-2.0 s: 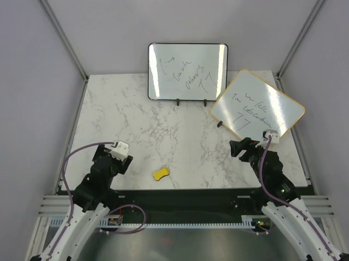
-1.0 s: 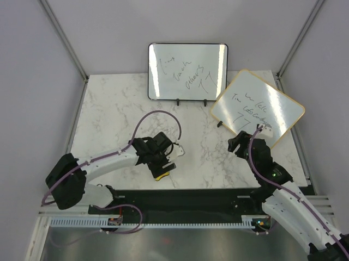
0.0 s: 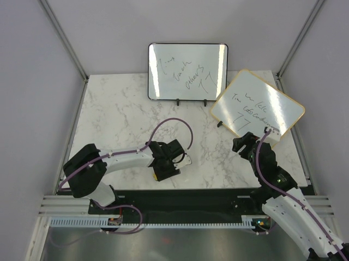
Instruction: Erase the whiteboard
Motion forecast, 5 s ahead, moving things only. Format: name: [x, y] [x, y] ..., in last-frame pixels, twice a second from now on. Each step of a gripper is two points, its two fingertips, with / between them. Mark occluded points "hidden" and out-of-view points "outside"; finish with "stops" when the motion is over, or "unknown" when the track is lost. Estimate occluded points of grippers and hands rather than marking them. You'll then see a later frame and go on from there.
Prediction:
yellow eraser: [161, 174] hidden hidden hidden hidden hidden [229, 94] [231, 94] [238, 110] [240, 113] hidden
robot's left gripper: [159, 168]/[162, 178] [159, 170]/[161, 175] [169, 146]/[172, 151] [189, 118]/[192, 123] [205, 100]/[209, 104] [223, 91]/[227, 95] [224, 95]/[228, 98] [230, 93]/[234, 96] [237, 112]/[240, 116] [235, 113]/[239, 116] [225, 107]/[229, 111]
robot's right gripper: [235, 139]/[247, 144] [235, 141]/[247, 147] [239, 143]/[247, 148] [240, 139]/[246, 142] [240, 143]/[244, 145] [241, 144]/[243, 145] [239, 141]/[241, 143] stops

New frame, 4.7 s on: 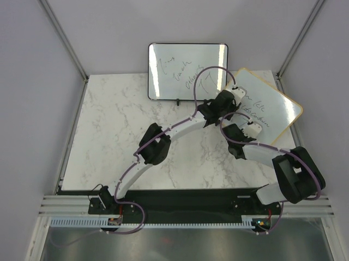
yellow eraser: hidden hidden [238, 119] hidden hidden [245, 110] hidden hidden [247, 95] [238, 92] [242, 94]
robot's left gripper: [229, 109]/[233, 112] [227, 111]/[231, 114] [235, 121]/[238, 124] [230, 111]/[234, 114] [227, 101]/[231, 104] [244, 115]/[247, 118] [236, 107]/[240, 110] [220, 90]/[224, 92] [243, 94]/[247, 98] [232, 91]/[236, 94] [236, 93]/[239, 96]

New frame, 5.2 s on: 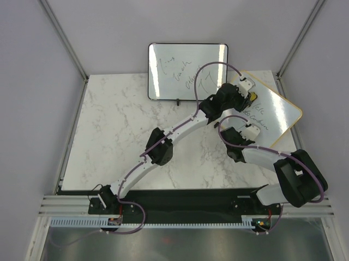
yellow eraser: [251, 99] [229, 85] [237, 97] hidden hidden hidden hidden hidden hidden hidden hidden
yellow-framed whiteboard: [254, 113] [253, 113] [253, 113] [253, 113] [253, 113] [255, 114] [259, 117] [263, 121] [259, 118] stops
robot's left gripper: [246, 98]/[250, 101] [227, 82]/[230, 85] [234, 96]/[236, 100] [232, 93]/[234, 97] [230, 91]/[232, 95] [238, 99]/[240, 104] [215, 81]/[216, 85] [229, 90]/[230, 94] [214, 90]/[215, 94] [206, 89]/[208, 93] [204, 90]/[206, 94]

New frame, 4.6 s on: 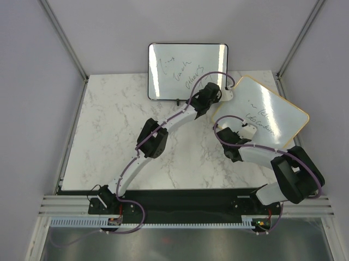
robot's left gripper: [206, 90]/[207, 94] [205, 89]/[206, 94] [205, 89]/[206, 93] [204, 89]/[206, 93] [203, 91]/[205, 95] [201, 89]/[202, 93] [200, 84]/[202, 88] [200, 84]/[202, 88] [207, 84]/[209, 89] stops
robot's right gripper: [237, 147]/[239, 148] [237, 147]/[239, 148] [235, 146]/[239, 148] [232, 145]/[239, 149] [222, 150]/[235, 155] [226, 129]/[242, 135] [290, 128]/[303, 142] [292, 134]/[303, 146] [298, 133]/[304, 145] [295, 131]/[297, 139] [293, 131]/[295, 138]

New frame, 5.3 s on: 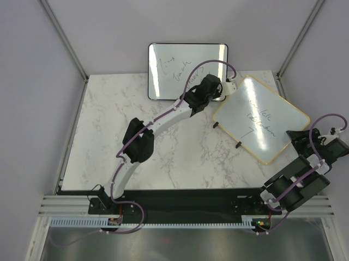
yellow eraser: hidden hidden hidden hidden hidden [240, 111] [238, 108] [240, 109] [256, 122] [248, 113] [234, 101]
yellow-framed whiteboard: [260, 119] [258, 118] [254, 115] [251, 112] [249, 111] stops
robot's left gripper: [207, 84]/[209, 89] [207, 83]/[209, 88] [210, 84]/[212, 89] [216, 93]/[218, 98] [231, 106]/[233, 110] [237, 108]/[239, 112] [235, 106]/[237, 110] [237, 107]/[239, 111] [251, 118]/[253, 123] [249, 114]/[252, 118] [228, 98]/[231, 102]
robot's right gripper: [289, 131]/[291, 138] [285, 132]/[288, 137] [281, 130]/[284, 133] [276, 128]/[278, 131] [270, 127]/[273, 130] [267, 129]/[269, 131] [267, 127]/[269, 129] stops

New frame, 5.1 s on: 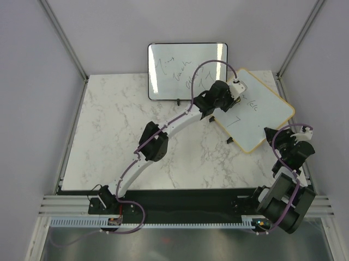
yellow eraser: [234, 102] [253, 123] [233, 108] hidden hidden hidden hidden hidden [254, 112] [255, 101] hidden
robot's left gripper: [232, 101]/[234, 105] [249, 120]/[251, 125] [229, 107]/[232, 111] [254, 135]/[255, 140] [247, 120]/[249, 125] [232, 121]/[234, 125] [221, 127]/[223, 131] [225, 123]/[227, 127] [253, 109]/[255, 113] [247, 95]/[249, 99] [239, 94]/[241, 98]

